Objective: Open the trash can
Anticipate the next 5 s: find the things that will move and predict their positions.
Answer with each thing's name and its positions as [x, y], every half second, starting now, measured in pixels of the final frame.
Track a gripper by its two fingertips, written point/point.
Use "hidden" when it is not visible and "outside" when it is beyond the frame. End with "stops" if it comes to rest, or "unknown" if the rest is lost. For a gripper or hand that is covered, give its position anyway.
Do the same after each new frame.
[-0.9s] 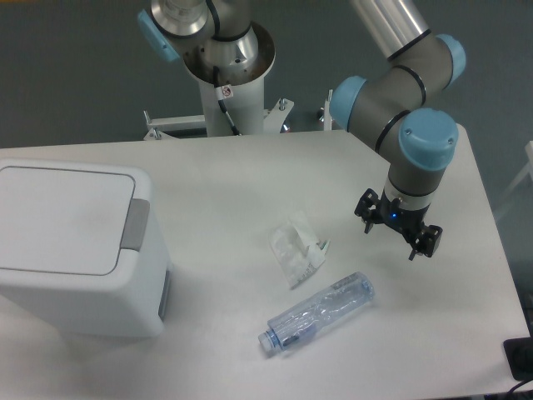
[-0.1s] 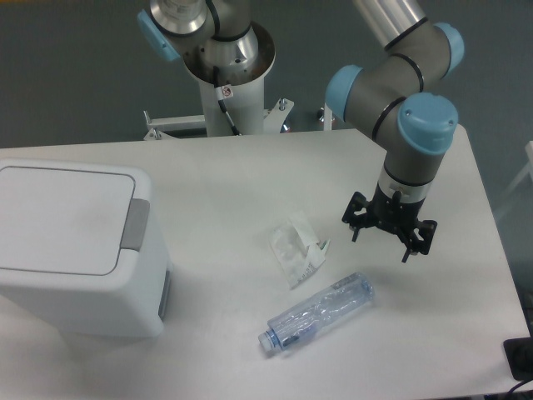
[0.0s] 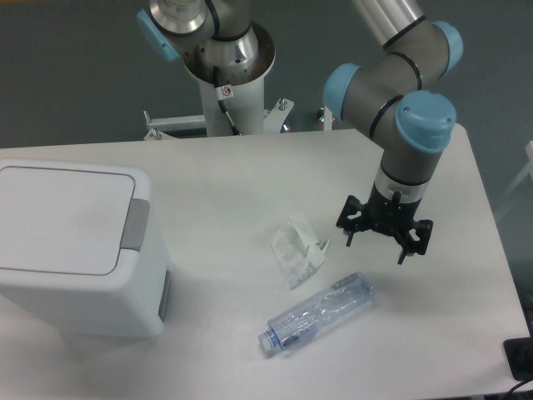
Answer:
white trash can lid: [62, 220] [62, 220] [62, 220] [62, 220] [62, 220] [62, 220] [56, 215] [48, 208] [36, 201] [11, 192] [5, 190]
gripper: [399, 259]/[351, 243] [376, 276]/[323, 265] [290, 284]/[237, 276] [292, 286]/[239, 278] [272, 271]/[217, 262] [218, 242]/[159, 227] [203, 238]/[143, 223] [196, 246]/[137, 230] [197, 248]/[138, 234] [200, 248]/[139, 232] [334, 273]/[280, 268]

